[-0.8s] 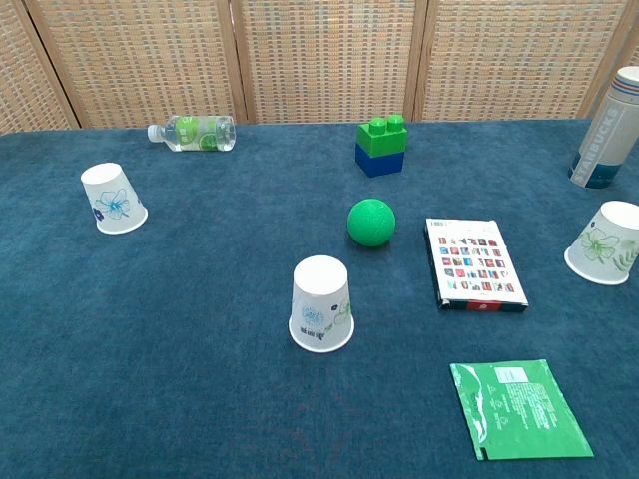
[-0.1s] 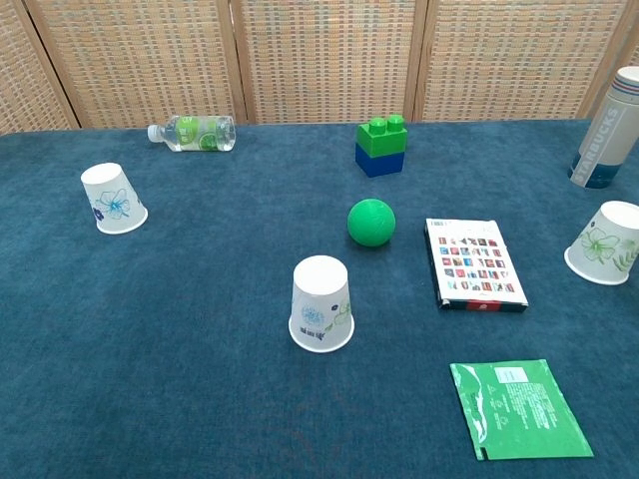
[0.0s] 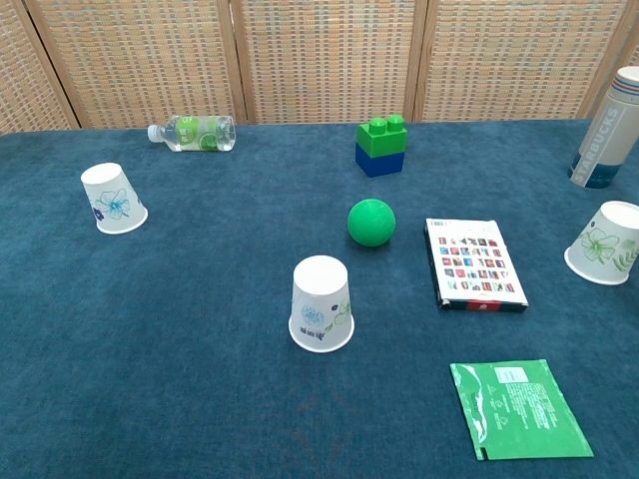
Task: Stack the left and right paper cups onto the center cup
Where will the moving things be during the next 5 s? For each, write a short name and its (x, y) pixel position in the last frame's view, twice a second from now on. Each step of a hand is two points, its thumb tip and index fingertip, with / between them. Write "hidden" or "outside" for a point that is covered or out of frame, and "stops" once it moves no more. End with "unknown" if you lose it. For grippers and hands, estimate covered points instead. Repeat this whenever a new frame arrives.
paper cup with green flower: (606, 242) (606, 242) (606, 242) (602, 237) (571, 194) (449, 187) (332, 222) (316, 237) (318, 249) (319, 277) (321, 297)
right hand: outside (637, 249)/(622, 168) (637, 249)/(606, 199) (624, 242)/(610, 198) (598, 202)/(578, 148) (480, 192)/(443, 133) (357, 225)/(324, 168) (338, 241)/(303, 187) (336, 252)/(305, 197) (411, 239)/(350, 147) (465, 230)/(383, 110)

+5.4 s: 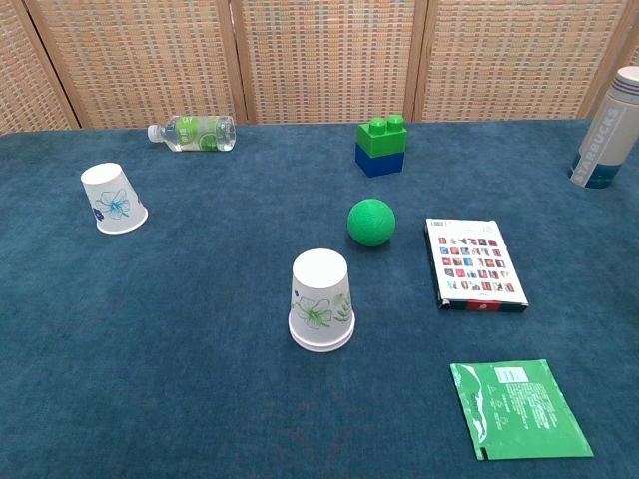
paper cup with blue flower: (114, 199) (114, 199) (115, 198) (118, 195) (117, 196) (122, 182) (163, 148) (230, 175) (278, 212) (300, 235) (310, 244)
left hand: outside (57, 179)/(92, 90) (91, 208)/(117, 147) (105, 204)/(118, 164) (103, 201)/(115, 165) (107, 185)/(118, 150) (143, 152)/(158, 109) (202, 181)/(230, 127) (247, 218)/(283, 160) (268, 239)/(309, 181) (275, 246)/(323, 187)

